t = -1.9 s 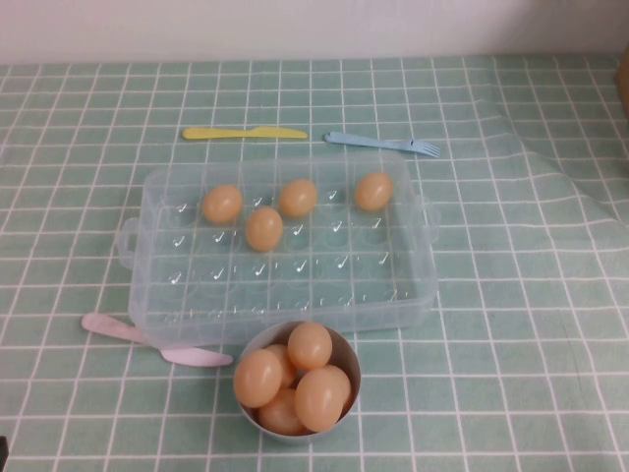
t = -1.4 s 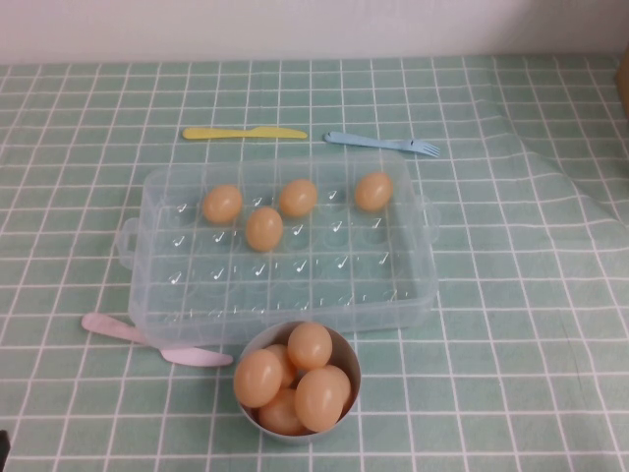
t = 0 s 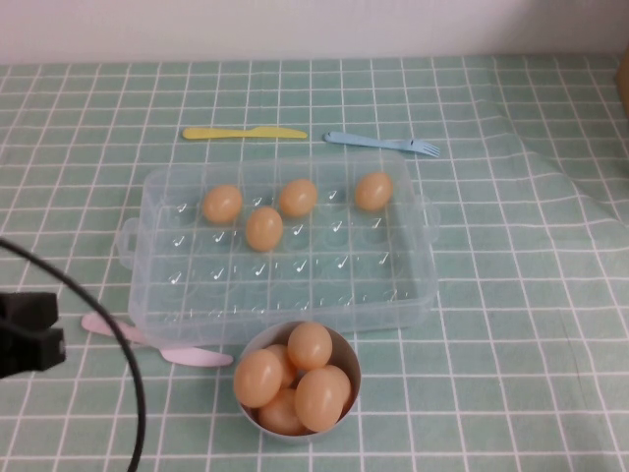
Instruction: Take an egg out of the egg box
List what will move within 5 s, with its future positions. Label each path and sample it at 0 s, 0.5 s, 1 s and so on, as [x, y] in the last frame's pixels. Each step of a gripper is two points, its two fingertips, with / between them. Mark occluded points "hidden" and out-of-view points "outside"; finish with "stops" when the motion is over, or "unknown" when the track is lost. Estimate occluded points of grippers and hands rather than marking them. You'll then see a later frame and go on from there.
brown egg: [222, 204] [222, 204] [222, 204] [222, 204] [222, 204] [222, 204] [223, 202] [224, 201] [219, 193] [204, 187] hidden
robot's left gripper: [42, 309]/[42, 309] [141, 214]/[141, 214] [195, 187]/[195, 187] [209, 194]/[215, 198] [204, 189]/[237, 210] [205, 195]/[237, 215] [210, 196]/[242, 216] [216, 191]/[242, 208] [215, 193]/[239, 208] [186, 169]/[214, 185] [210, 243]/[238, 270]

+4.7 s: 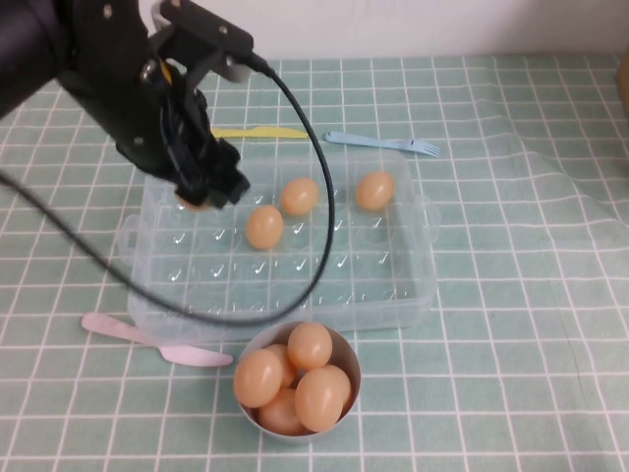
robot's left gripper: [188, 174]/[218, 195] [265, 282]/[281, 316] [304, 318]/[305, 356] [306, 324]/[306, 361] [304, 331]/[304, 367] [305, 331]/[304, 367] [303, 331]/[302, 369] [300, 325]/[299, 372] [301, 322]/[300, 377] [296, 327]/[295, 381] [298, 322]/[297, 376]

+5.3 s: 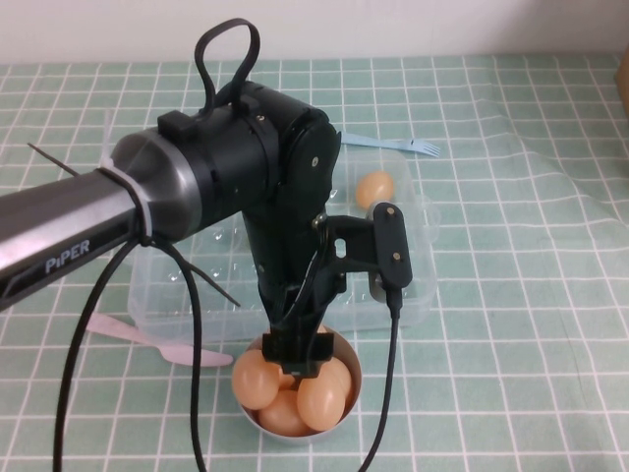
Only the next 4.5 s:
robot's left gripper: [306, 314]/[306, 369] [298, 309]/[298, 363] [298, 313]/[298, 358] [298, 317]/[298, 354] [303, 301]/[303, 338] [253, 233]/[257, 245] [128, 254]/[129, 255] [126, 293]/[126, 293] outside outside

